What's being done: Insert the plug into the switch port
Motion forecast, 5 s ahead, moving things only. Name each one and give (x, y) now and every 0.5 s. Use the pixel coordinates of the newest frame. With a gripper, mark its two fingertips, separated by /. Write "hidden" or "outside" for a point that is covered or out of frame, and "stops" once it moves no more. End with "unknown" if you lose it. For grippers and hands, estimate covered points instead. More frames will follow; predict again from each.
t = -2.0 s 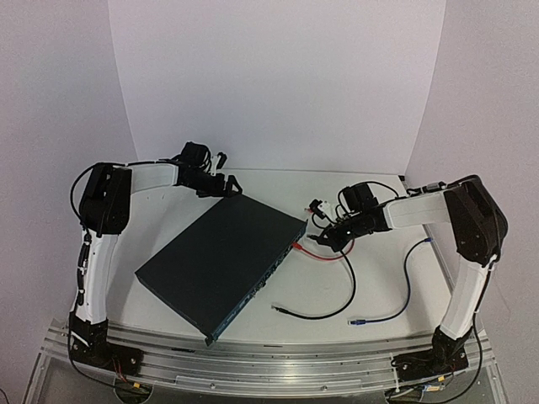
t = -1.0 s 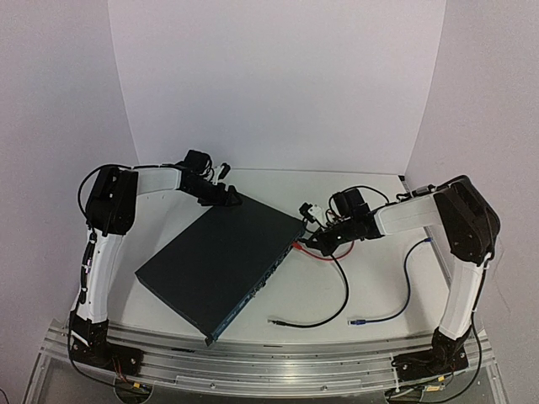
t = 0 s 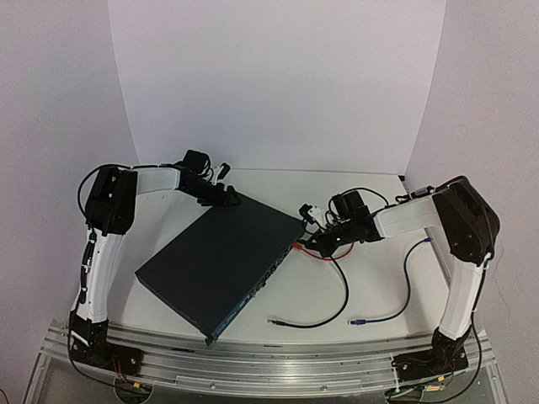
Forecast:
robot's right gripper: (307, 245)/(308, 245) (306, 245)/(307, 244) (305, 246)/(306, 245) (303, 247)/(304, 246) (302, 246)/(303, 246) (300, 244)/(301, 244) (299, 244)/(300, 243) stops

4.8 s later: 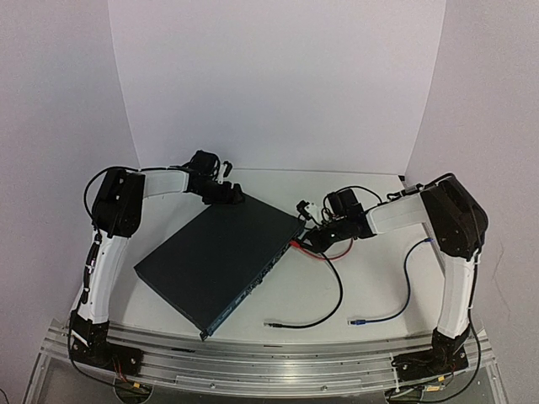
blue ethernet cable: (397, 290) (397, 290) (397, 290) (397, 290) (397, 290) (397, 290) (398, 296) (403, 299) (387, 281) (362, 259) (352, 250)
robot's left gripper: (224, 201)/(244, 201) (224, 200)/(247, 201) (212, 168)/(239, 167) (209, 179)/(235, 177) (214, 184)/(239, 183) (215, 187)/(241, 187) (215, 187)/(240, 188) (217, 186)/(242, 186) (246, 194)/(264, 191) (282, 217)/(297, 214) (287, 219)/(296, 217)
robot's right gripper: (299, 244)/(307, 238) (293, 247)/(303, 238) (316, 242)/(335, 228) (356, 293)/(378, 287) (360, 317)/(383, 308) (351, 328)/(367, 315) (353, 327)/(362, 320) (357, 315)/(358, 314) (329, 270)/(330, 269) (299, 234)/(300, 233) (295, 227)/(296, 226)

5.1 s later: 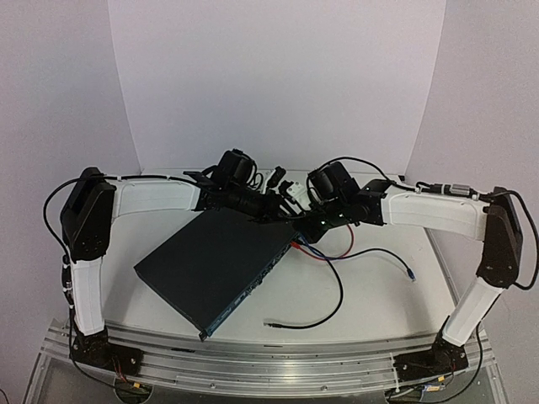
blue ethernet cable: (351, 250) (354, 250) (351, 257) (337, 272) (335, 270) (334, 268) (332, 272) (339, 283) (340, 290) (334, 290) (332, 290)
robot's left gripper: (289, 219)/(296, 218) (294, 218)/(296, 218) (285, 206)/(286, 206) (283, 197)/(282, 199) (284, 194)/(283, 196) (284, 194)/(283, 195) (285, 182)/(283, 199) (239, 171)/(259, 177) (217, 185)/(239, 185) (215, 189)/(236, 189) (217, 200)/(237, 201)
robot's right gripper: (296, 227)/(296, 226) (291, 230)/(299, 222) (307, 218)/(317, 211) (300, 222)/(303, 217) (292, 211)/(293, 207) (288, 214)/(287, 212) (287, 209)/(287, 209) (320, 237)/(321, 237) (321, 248)/(322, 247) (317, 244)/(317, 244) (313, 244)/(313, 244)

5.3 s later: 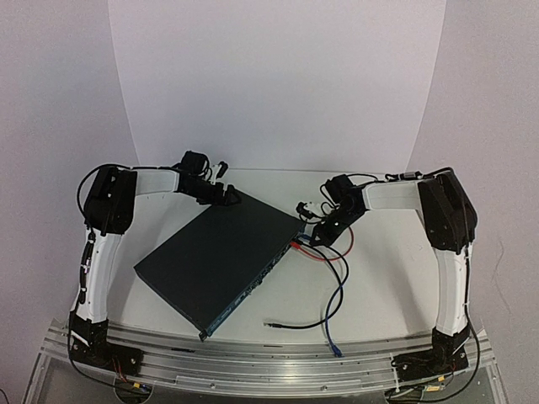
blue ethernet cable: (331, 290) (330, 290) (329, 290) (327, 290) (324, 291) (322, 291) (321, 291) stops

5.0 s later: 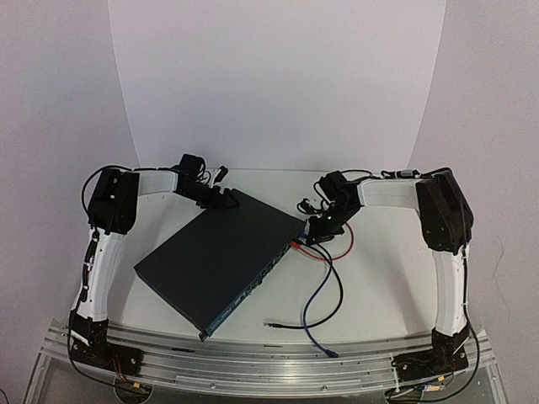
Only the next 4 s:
robot's left gripper: (223, 205)/(238, 206) (225, 205)/(238, 205) (226, 205)/(238, 205) (226, 205)/(238, 205) (227, 205)/(239, 206) (227, 202)/(244, 204) (226, 200)/(247, 202) (214, 186)/(239, 186) (152, 184)/(183, 174)
robot's right gripper: (308, 243)/(309, 243) (307, 244)/(307, 244) (307, 243)/(307, 243) (306, 244)/(307, 243) (306, 244)/(307, 243) (306, 243)/(309, 242) (297, 231)/(306, 226) (311, 227)/(331, 217) (382, 204)/(409, 210)

